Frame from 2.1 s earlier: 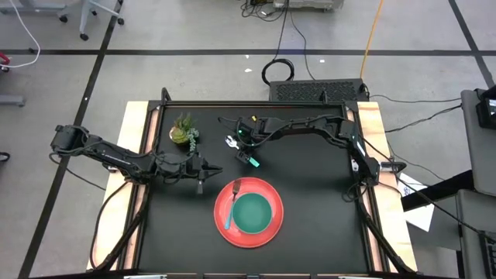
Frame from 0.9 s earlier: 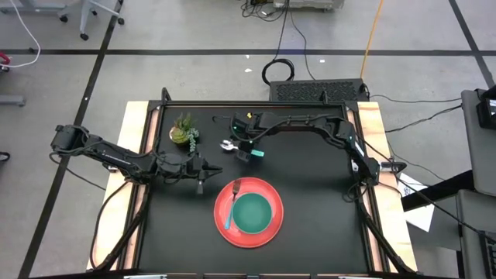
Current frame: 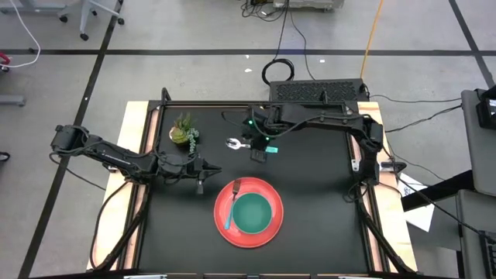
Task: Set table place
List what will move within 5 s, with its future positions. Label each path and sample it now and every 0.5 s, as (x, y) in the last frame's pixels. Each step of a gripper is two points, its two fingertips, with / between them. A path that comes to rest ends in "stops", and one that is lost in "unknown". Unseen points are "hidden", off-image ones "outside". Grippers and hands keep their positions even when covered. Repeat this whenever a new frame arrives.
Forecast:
spoon with mint green handle: (251, 146) (263, 164) (267, 173) (272, 181) (268, 186) (259, 191) (264, 189) (262, 192) (263, 192) (262, 195) (260, 198)
right gripper: (252, 149)/(253, 144) (261, 167)/(261, 162) (265, 176)/(264, 171) (268, 184)/(267, 180) (266, 189)/(264, 184) (256, 194)/(254, 190) (261, 193)/(259, 189) (261, 196)/(258, 192) (262, 196)/(259, 193) (262, 198)/(258, 195) (260, 198)/(257, 197)

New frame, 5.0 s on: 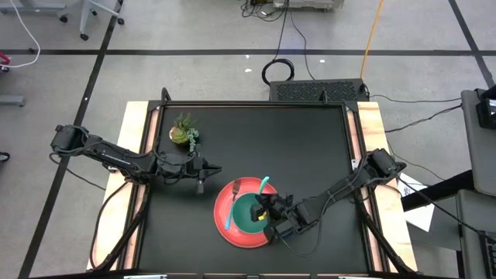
spoon with mint green handle: (260, 198) (260, 198) (260, 197) (260, 196) (259, 197) (255, 202) (250, 203) stops
left gripper: (222, 167)/(222, 170) (222, 167)/(222, 170) (222, 167)/(222, 170) (222, 167)/(222, 170) (222, 167)/(222, 170) (222, 167)/(222, 170) (222, 167)/(222, 170) (223, 167)/(223, 170) (223, 162)/(223, 165) (208, 154)/(208, 157) (195, 151)/(195, 153)
right gripper: (260, 198)/(257, 197) (260, 198)/(257, 197) (261, 197)/(257, 196) (261, 197)/(257, 195) (261, 199)/(257, 195) (258, 206)/(257, 194) (257, 202)/(256, 188) (269, 170)/(267, 165) (292, 154)/(292, 152) (317, 150)/(317, 148) (316, 146)/(316, 145)

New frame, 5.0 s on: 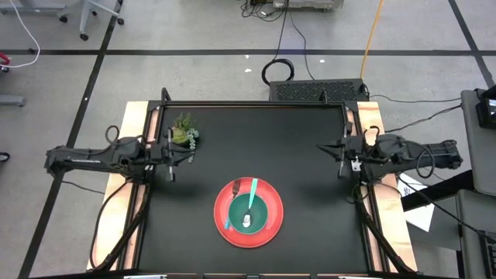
left gripper: (195, 151)/(195, 153) (197, 159)/(197, 162) (194, 159)/(194, 161) (190, 157)/(190, 159) (190, 161)/(190, 163) stops
right gripper: (316, 146)/(316, 145) (313, 150)/(313, 148) (319, 152)/(319, 151) (316, 160)/(316, 159) (312, 167)/(312, 165) stops

